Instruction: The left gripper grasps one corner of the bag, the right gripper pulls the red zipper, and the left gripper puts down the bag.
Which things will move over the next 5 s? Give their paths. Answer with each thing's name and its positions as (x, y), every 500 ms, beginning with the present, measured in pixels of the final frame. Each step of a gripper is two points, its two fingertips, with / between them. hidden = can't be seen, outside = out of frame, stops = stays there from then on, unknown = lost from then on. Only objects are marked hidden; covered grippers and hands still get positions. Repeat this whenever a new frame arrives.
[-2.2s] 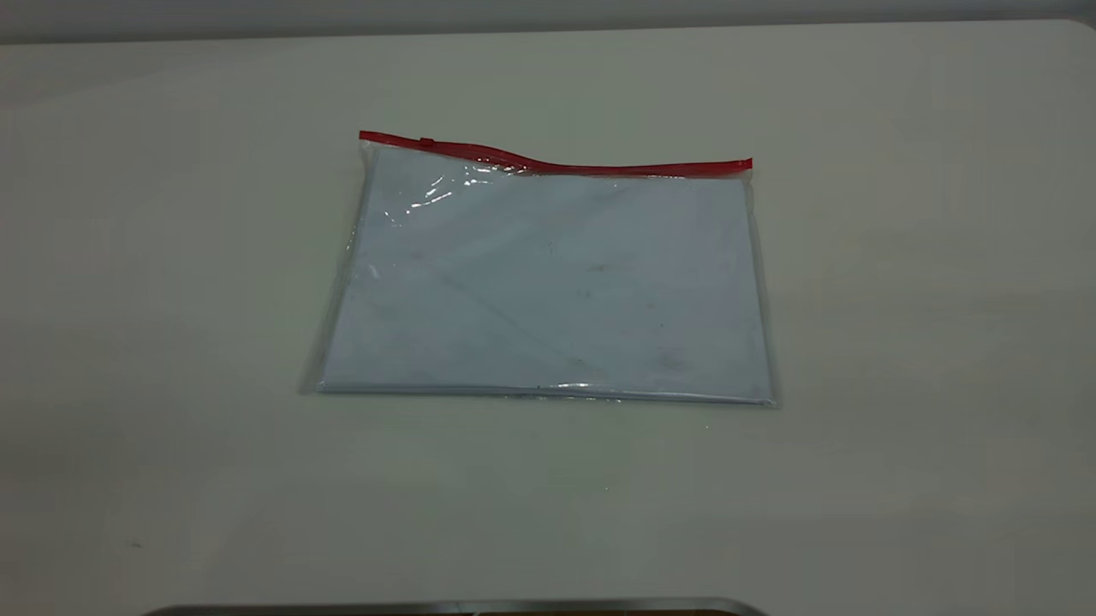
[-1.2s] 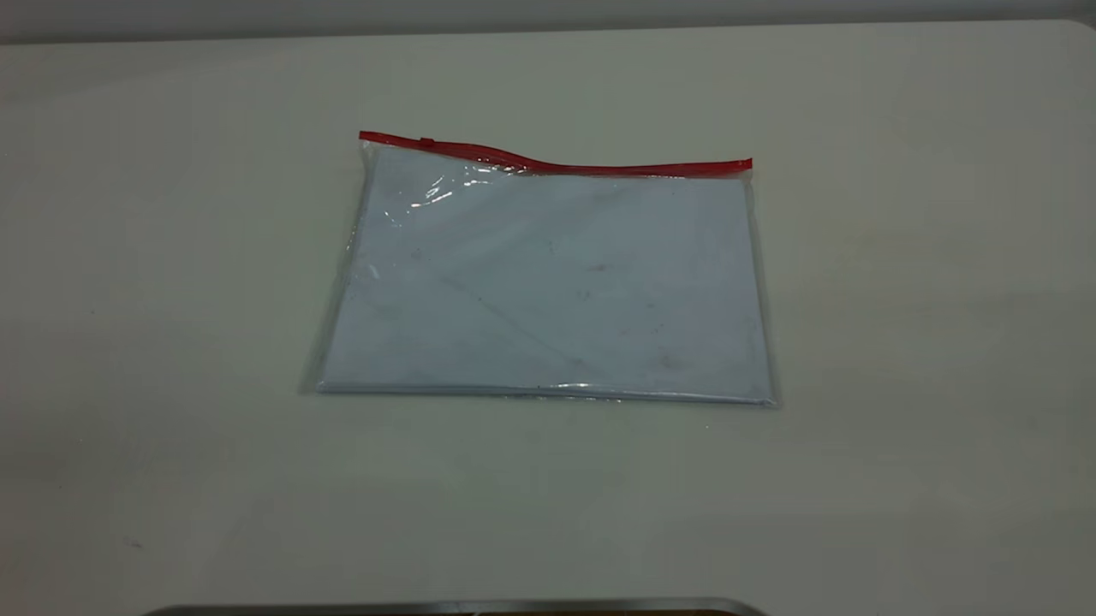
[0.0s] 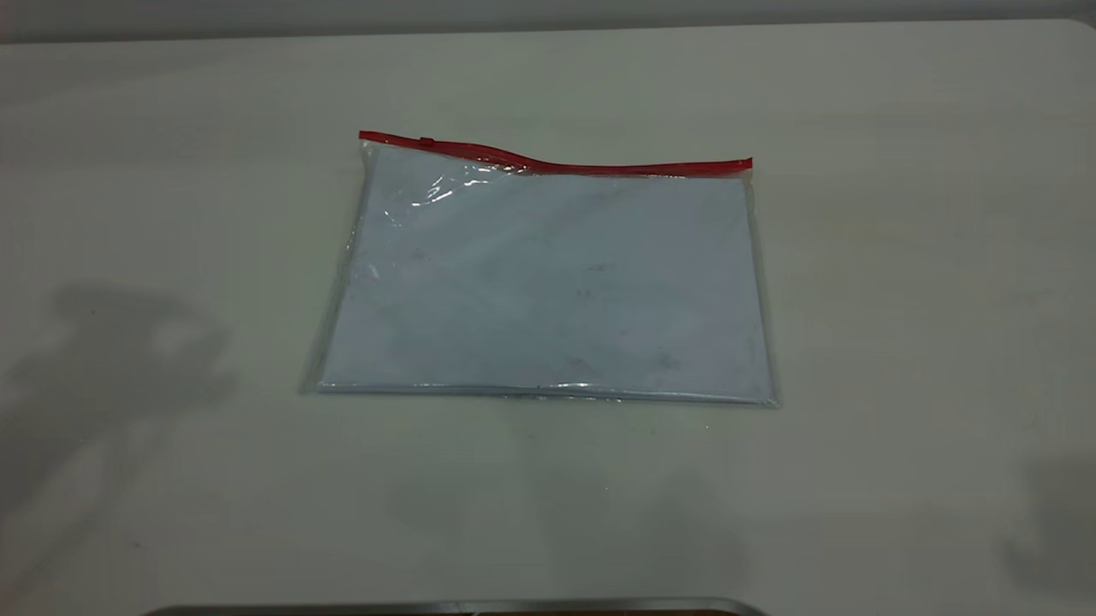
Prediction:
clear bag with red zipper: (550, 279) (550, 279) (550, 279) (550, 279) (550, 279) (550, 279) (550, 277) (547, 275) (511, 259) (515, 260) (547, 270)
robot's left gripper: outside outside (211, 73)/(258, 60) (298, 135)/(331, 123) (335, 160)/(366, 150) (372, 177)/(402, 163) (386, 173)/(408, 162) (403, 180)/(418, 174) (405, 148)/(406, 149) (437, 98)/(435, 102) (496, 109)/(493, 113)
robot's right gripper: outside outside outside (946, 51)/(1025, 40) (921, 56)/(997, 47) (921, 56)/(997, 47) (921, 56)/(996, 46) (920, 55)/(995, 45) (915, 46)/(987, 31) (802, 33)/(855, 20) (655, 67)/(693, 59)

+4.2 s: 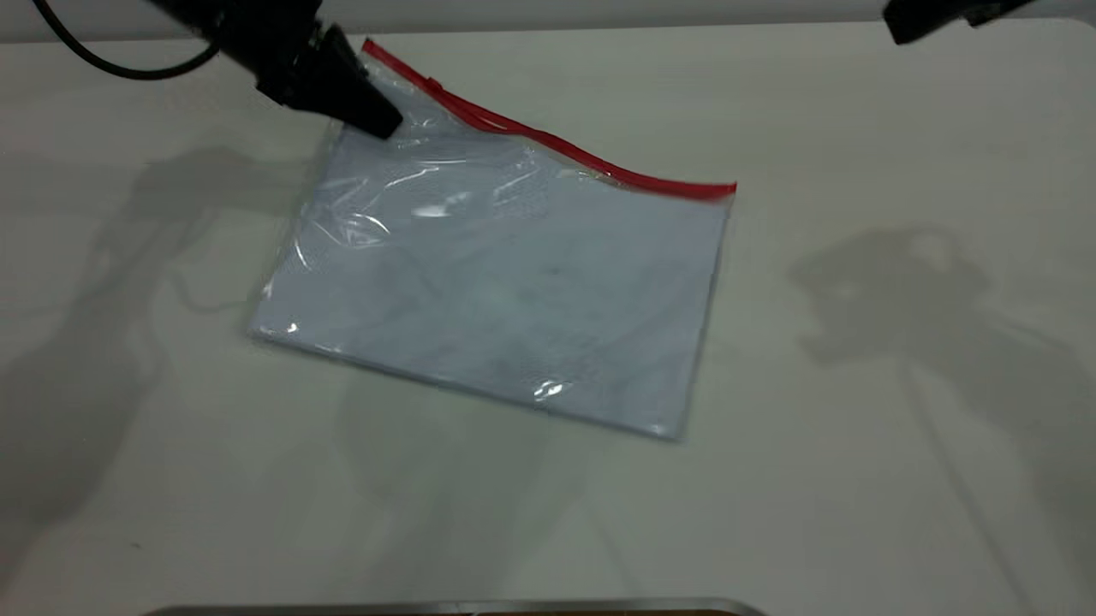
clear bag with red zipper: (497, 253) (528, 264) (560, 275) (583, 283) (596, 287) (608, 289) (611, 286) (611, 286) (608, 285) (600, 283) (588, 282)
robot's left gripper: (397, 124)/(396, 127) (468, 105)/(465, 109) (514, 92)/(511, 96) (525, 81)/(522, 86) (549, 75)/(547, 79) (563, 77)/(562, 80) (564, 76)/(563, 79) (564, 76)/(563, 79) (561, 76)/(561, 79) (565, 71)/(565, 73) (534, 59)/(533, 62)
robot's right gripper: (894, 31)/(962, 14) (737, 31)/(780, 23) (615, 100)/(653, 91) (585, 61)/(626, 56) (577, 54)/(614, 49) (573, 53)/(604, 49) (581, 53)/(593, 51) (592, 54)/(595, 53) (620, 94)/(623, 93) (669, 136)/(671, 135) (721, 187)/(723, 186)

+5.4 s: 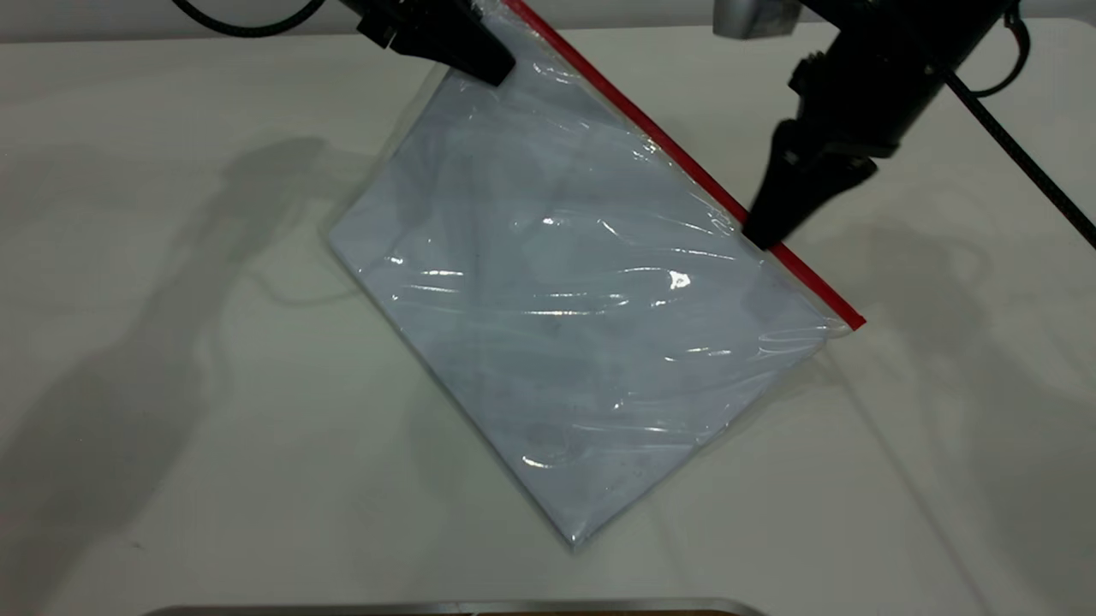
clear bag with red zipper: (577, 281) (557, 292) (536, 303) (529, 312) stops
robot's left gripper: (509, 68)/(509, 70) (480, 100)/(479, 103) (464, 105)/(462, 112) (403, 95)/(421, 120) outside outside outside outside outside outside outside
robot's right gripper: (760, 237)/(762, 236) (841, 298)/(844, 297) (823, 292)/(841, 287) (788, 211)/(833, 191) outside outside outside outside outside outside outside

